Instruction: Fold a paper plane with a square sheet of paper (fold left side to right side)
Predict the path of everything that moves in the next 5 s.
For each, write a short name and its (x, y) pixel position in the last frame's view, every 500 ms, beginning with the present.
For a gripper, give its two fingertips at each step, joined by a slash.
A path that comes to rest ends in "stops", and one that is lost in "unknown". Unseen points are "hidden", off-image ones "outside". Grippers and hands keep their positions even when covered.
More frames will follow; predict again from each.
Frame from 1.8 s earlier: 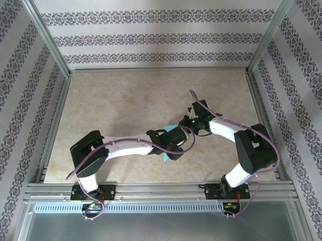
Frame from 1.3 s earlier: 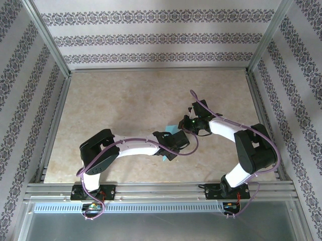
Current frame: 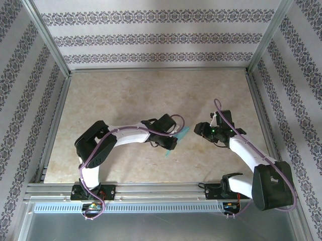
light blue paper: (177, 138) (179, 136) (181, 134) stops
robot's left gripper: (174, 146)/(174, 146) (179, 143)/(179, 143) (180, 143)/(180, 143) (182, 142)/(182, 142) (181, 143)/(182, 143) (181, 143)/(182, 142) (177, 141)/(180, 139) (177, 136)/(180, 135) (178, 137)/(180, 136) stops
robot's right gripper: (195, 130)/(202, 134) (187, 131)/(192, 134) (183, 130)/(189, 133) stops

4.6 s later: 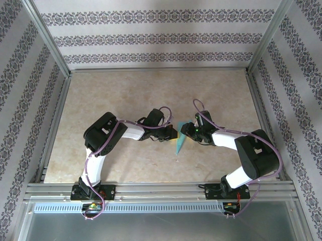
robot's left gripper: (178, 137)/(178, 137) (178, 137)/(178, 137) (177, 137)/(177, 137) (177, 137)/(177, 137) (177, 137)/(177, 137) (177, 137)/(177, 137) (177, 137)/(177, 137) (176, 137)/(177, 137) (170, 132)/(172, 131) (178, 135)/(178, 135) (180, 142)/(180, 142)

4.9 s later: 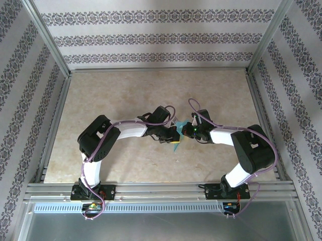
robot's left gripper: (180, 141)/(180, 141) (177, 146)/(177, 146) (177, 147)/(177, 147) (177, 147)/(177, 147) (176, 147)/(176, 147) stops
robot's right gripper: (183, 131)/(183, 131) (183, 131)/(183, 131) (182, 131)/(182, 131) (186, 128)/(186, 128) (181, 133)/(182, 134) (180, 132)/(180, 132) (181, 131)/(181, 131) (187, 123)/(188, 123) (192, 117)/(192, 117) (182, 129)/(182, 129) (178, 135)/(178, 135)

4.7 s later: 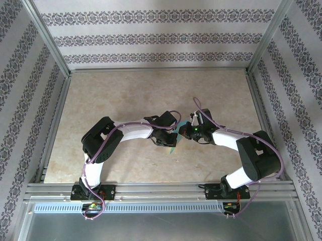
robot's left gripper: (173, 146)/(174, 146) (173, 146)/(173, 146) (173, 146)/(173, 146) (174, 148)/(174, 148) (173, 150)/(173, 150) (173, 151)/(173, 151) (173, 151)/(173, 151) (173, 153)/(173, 153) (170, 156)/(170, 156) (172, 143)/(172, 143) (170, 146)/(170, 146)

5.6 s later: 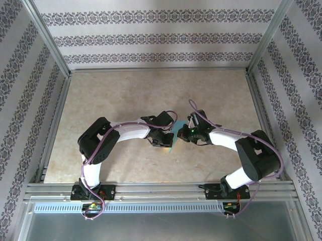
robot's left gripper: (170, 147)/(170, 147) (169, 146)/(170, 146) (169, 146)/(170, 146) (169, 146)/(170, 147) (169, 146)/(169, 146) (176, 139)/(176, 139) (175, 142)/(175, 142) (174, 144)/(174, 144) (173, 146)/(173, 146) (173, 146)/(173, 146) (170, 147)/(170, 147)
robot's right gripper: (177, 136)/(177, 136) (174, 139)/(174, 140) (177, 137)/(177, 137) (179, 128)/(179, 128) (177, 130)/(177, 130) stops

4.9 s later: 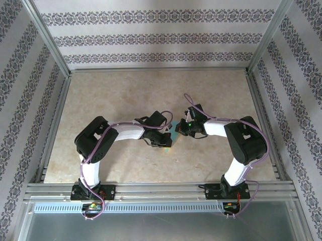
robot's left gripper: (171, 147)/(171, 147) (170, 146)/(170, 146) (169, 149)/(169, 149) (168, 150)/(168, 150) (166, 153)/(167, 153) (164, 157)/(164, 157) (171, 146)/(171, 146) (172, 148)/(172, 148) (165, 156)/(165, 156) (158, 137)/(160, 137) (138, 126)/(149, 125)
robot's right gripper: (176, 131)/(176, 131) (176, 131)/(176, 131) (176, 131)/(176, 131) (176, 131)/(176, 131) (176, 131)/(176, 131) (176, 131)/(176, 131) (175, 131)/(175, 131) (175, 131)/(175, 131) (174, 131)/(174, 132) (171, 123)/(178, 125) (168, 127)/(184, 130)

